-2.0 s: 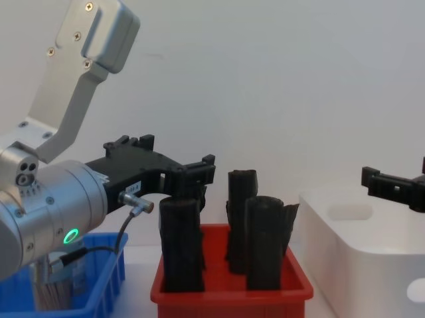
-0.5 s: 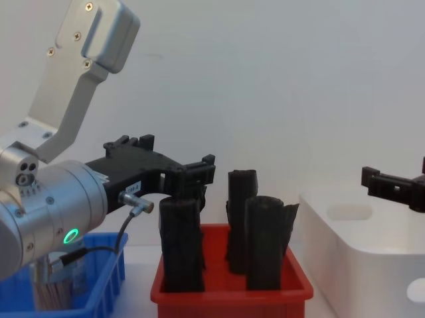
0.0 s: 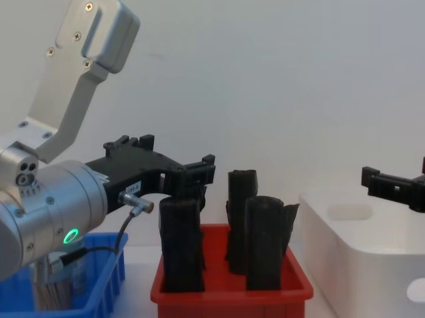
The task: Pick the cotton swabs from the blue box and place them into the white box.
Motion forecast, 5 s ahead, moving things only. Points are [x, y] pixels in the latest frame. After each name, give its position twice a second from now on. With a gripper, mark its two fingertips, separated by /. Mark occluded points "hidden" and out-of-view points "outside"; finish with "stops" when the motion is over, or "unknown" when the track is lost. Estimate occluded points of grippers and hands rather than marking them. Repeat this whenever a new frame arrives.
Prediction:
black garbage bag roll: [265, 243] [265, 243] [265, 243] [265, 243] [265, 243] [265, 243] [265, 227] [265, 200] [266, 174] [289, 124] [334, 110]
right gripper: [368, 176]/[424, 166] [368, 176]/[424, 166] [368, 176]/[424, 166] [336, 194]/[392, 181] [291, 221]/[341, 204] [253, 224]/[294, 208] [241, 201]/[276, 187] [245, 163]/[276, 154] [248, 126]/[276, 121] [275, 73]/[299, 73] [323, 62]/[347, 63]

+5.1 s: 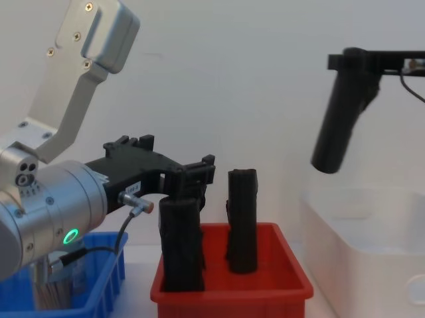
black garbage bag roll: [343, 110] [382, 141] [392, 206] [389, 250] [385, 264] stops
left gripper: [209, 162]/[148, 142] [209, 162]/[148, 142] [209, 162]/[148, 142] [185, 160]/[122, 139] [138, 182]/[80, 162] [84, 221]/[36, 204] [43, 253]/[1, 238] [50, 258]/[5, 242] [57, 262]/[8, 247] [64, 266]/[13, 251] [66, 266]/[23, 253]
right gripper: [333, 62]/[357, 63] [371, 95]/[394, 95] [371, 108]/[405, 106] [370, 114]/[408, 112] stops

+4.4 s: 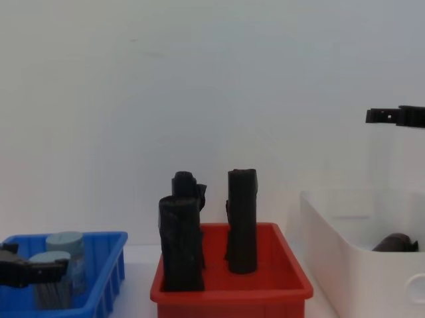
cotton swab jar with blue lid: [52, 284] [51, 283] [51, 282] [53, 267] [63, 224] [90, 152] [138, 80] [179, 45] [197, 32] [180, 50] [163, 68]
left gripper: [63, 266]/[11, 250] [66, 266]/[21, 253] [69, 266]/[31, 255] [73, 251]/[39, 240] [84, 208]/[47, 194] [111, 138]/[72, 120] [159, 66]/[118, 46] [202, 26]/[159, 13] [220, 11]/[177, 0] [201, 29]/[158, 14] [182, 48]/[140, 36]
right gripper: [371, 116]/[408, 114] [371, 116]/[408, 114] [371, 116]/[408, 114] [371, 116]/[408, 114] [367, 116]/[405, 114] [347, 117]/[384, 113] [302, 126]/[340, 117] [244, 143]/[277, 118] [199, 152]/[228, 114] [186, 154]/[213, 113] [182, 154]/[209, 115]

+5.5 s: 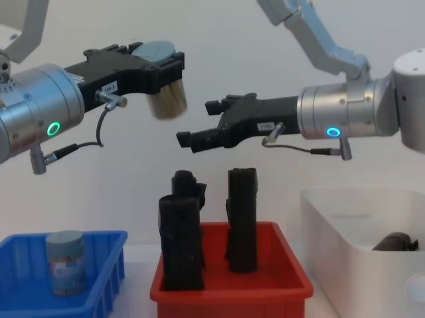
cotton swab jar with blue lid: [161, 80] [168, 87] [173, 92] [174, 94] [175, 96] [180, 96] [185, 94] [230, 107] [293, 125] [309, 138] [326, 151]
left gripper: [179, 60]/[137, 50] [185, 67]/[144, 58] [191, 72]/[150, 62] [191, 73]/[151, 64] [192, 75]/[153, 66] [196, 77]/[150, 68] [200, 79]/[146, 68] stops
right gripper: [183, 139]/[212, 107] [176, 130]/[205, 100] [165, 131]/[199, 99] [163, 124]/[192, 96] [161, 117]/[185, 93] [165, 114]/[188, 92] [171, 113]/[194, 90] [217, 124]/[240, 104] [280, 141]/[303, 122] [295, 152]/[320, 136] [311, 163]/[336, 149]

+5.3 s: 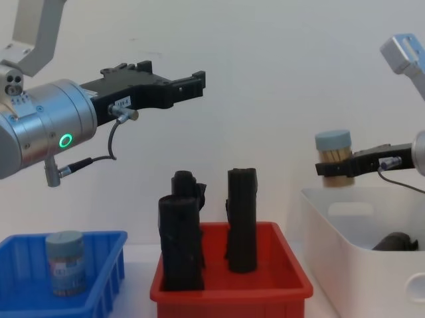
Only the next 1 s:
right gripper: [321, 169]/[345, 158] [319, 169]/[350, 155] [318, 168]/[353, 153]

